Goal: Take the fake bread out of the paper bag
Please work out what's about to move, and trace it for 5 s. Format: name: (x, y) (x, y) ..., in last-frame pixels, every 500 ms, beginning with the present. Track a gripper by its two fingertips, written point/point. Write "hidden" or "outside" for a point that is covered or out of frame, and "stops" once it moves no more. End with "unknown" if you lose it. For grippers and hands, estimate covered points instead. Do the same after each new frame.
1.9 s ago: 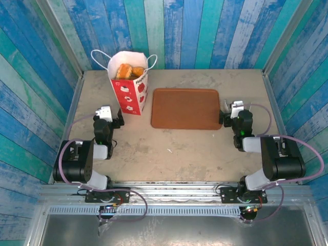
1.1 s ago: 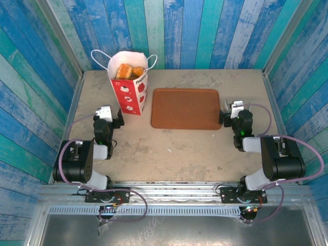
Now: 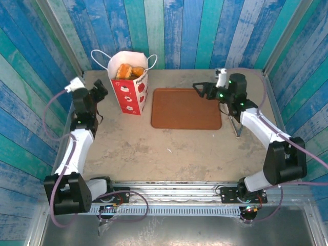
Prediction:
red and white paper bag: (129, 85) (129, 85) (129, 85) (129, 85) (129, 85) (129, 85) (129, 85) (120, 85) (110, 86) (98, 96) (103, 101)
long ridged bread: (137, 74) (137, 74) (137, 74) (137, 74) (137, 74) (137, 74) (137, 74) (129, 77) (120, 81) (106, 93) (115, 100)
golden bread roll: (124, 73) (124, 73) (124, 73) (124, 73) (124, 73) (124, 73) (124, 73) (114, 74) (105, 75) (94, 84) (106, 93)
robot's left gripper: (84, 91)/(99, 81) (93, 74)/(100, 63) (101, 63)/(102, 55) (103, 55)/(103, 52) (103, 50)/(103, 48) (103, 45)/(102, 43) (103, 44)/(103, 44) (103, 44)/(103, 44) (88, 44)/(88, 44) (78, 45)/(78, 45) (96, 58)/(96, 58)
robot's right gripper: (194, 85)/(204, 85) (160, 74)/(169, 75) (151, 64)/(158, 66) (149, 61)/(156, 64) (149, 58)/(154, 61) (150, 59)/(154, 61) (149, 59)/(153, 61) (151, 62)/(151, 62) (135, 70)/(135, 70) (121, 85)/(121, 85) (134, 105)/(134, 105)

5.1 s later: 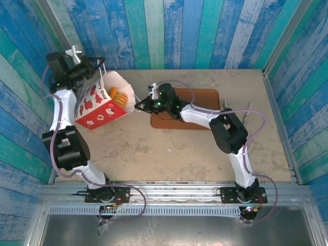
red and white paper bag: (105, 101) (113, 107) (119, 110) (122, 111) stops
long ridged bread: (117, 101) (126, 108) (132, 111) (134, 111) stops
golden bread roll: (110, 94) (117, 98) hidden hidden hidden hidden hidden hidden hidden hidden hidden
robot's left gripper: (103, 59)/(103, 59) (124, 71)/(124, 71) (136, 83)/(136, 83) (136, 84)/(136, 83) (139, 83)/(139, 83) (141, 85)/(141, 85) (145, 87)/(145, 87) stops
robot's right gripper: (136, 106)/(136, 106) (147, 118)/(147, 118) (155, 118)/(155, 118) (162, 112)/(171, 114) (216, 105)/(233, 111) (226, 119)/(244, 125) (225, 120)/(244, 125) (228, 121)/(246, 125) (228, 125)/(245, 127) stops

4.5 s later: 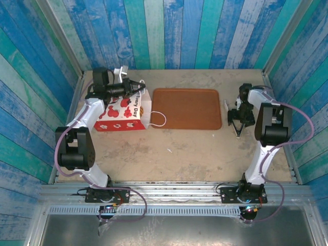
metal tongs with white tips: (238, 118) (237, 118) (237, 118) (240, 112) (234, 103) (194, 111) (167, 124) (159, 123) (153, 121) (150, 123) (148, 124)
robot's left gripper: (145, 86)/(145, 86) (145, 86)/(145, 86) (145, 85)/(145, 85) (145, 85)/(145, 85) (143, 85)/(143, 85) (140, 86)/(141, 86) (131, 85)/(131, 85) (125, 84)/(125, 84) (125, 83)/(125, 83) (128, 85)/(128, 85) (129, 87)/(129, 87)
robot's right gripper: (229, 125)/(245, 126) (229, 124)/(244, 126) (231, 124)/(242, 126) (234, 120)/(243, 121) (234, 106)/(243, 107) (192, 117)/(200, 115) (166, 132)/(173, 128) (160, 128)/(168, 124) (154, 124)/(161, 120) (153, 129)/(161, 127) (153, 127)/(161, 126)

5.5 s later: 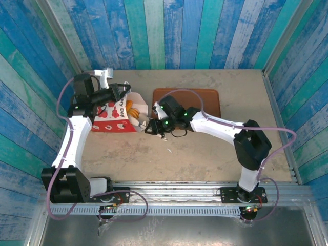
long ridged bread: (131, 116) (131, 115) (131, 114) (134, 113) (138, 114) (155, 109) (180, 106) (185, 111) stops
metal tongs with white tips: (145, 126) (143, 126) (142, 125) (147, 122) (153, 123) (170, 119) (194, 114) (196, 114) (191, 115) (191, 119) (193, 119)
robot's right gripper: (146, 131)/(154, 130) (143, 133)/(152, 132) (142, 132)/(148, 132) (148, 128)/(154, 127) (151, 128)/(158, 125) (168, 123)/(175, 122) (195, 120)/(203, 118) (195, 119)/(203, 116) (188, 121)/(199, 117) (187, 125)/(198, 122) (192, 126)/(202, 124)

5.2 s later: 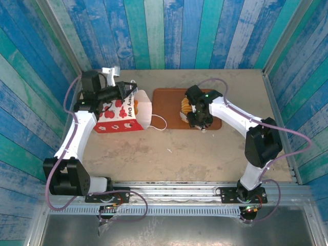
long ridged bread: (187, 110) (187, 109) (196, 107) (205, 105) (211, 104) stops
metal tongs with white tips: (194, 118) (194, 117) (203, 114) (213, 112) (218, 110) (219, 108) (219, 107) (220, 104) (202, 110) (169, 123) (151, 128)
robot's left gripper: (137, 85)/(137, 85) (137, 85)/(137, 85) (137, 85)/(137, 85) (137, 85)/(137, 85) (137, 86)/(137, 86) (137, 86)/(137, 86) (137, 86)/(137, 86) (137, 85)/(137, 85) (134, 89)/(134, 89) (127, 87)/(127, 87) (127, 86)/(127, 86)
robot's right gripper: (192, 125)/(202, 123) (191, 123)/(199, 121) (207, 117)/(216, 115) (214, 116)/(223, 115) (216, 117)/(225, 116) (216, 115)/(225, 115) (215, 115)/(225, 114) (218, 107)/(227, 106) (205, 113)/(212, 112) (166, 135)/(171, 131) (151, 133)/(158, 127)

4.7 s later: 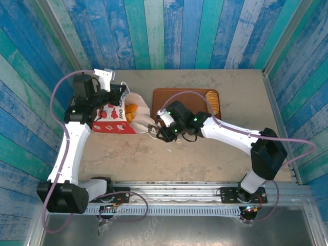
croissant: (127, 117) (127, 117) (128, 118) (134, 118) (137, 113) (154, 107) (169, 108) (176, 113) (178, 113) (180, 111) (180, 109)
metal tongs with white tips: (156, 129) (148, 127) (148, 127) (155, 126) (160, 122) (177, 119) (190, 121) (194, 124) (198, 125) (197, 119) (193, 115)
robot's right gripper: (158, 136)/(164, 131) (147, 133)/(154, 127) (148, 134)/(153, 130) (157, 132)/(162, 130) (159, 128)/(163, 127) (175, 126)/(180, 124) (195, 127)/(200, 127) (193, 129)/(198, 131) (196, 130)/(204, 132) (197, 125)/(205, 125) (192, 120)/(200, 113)

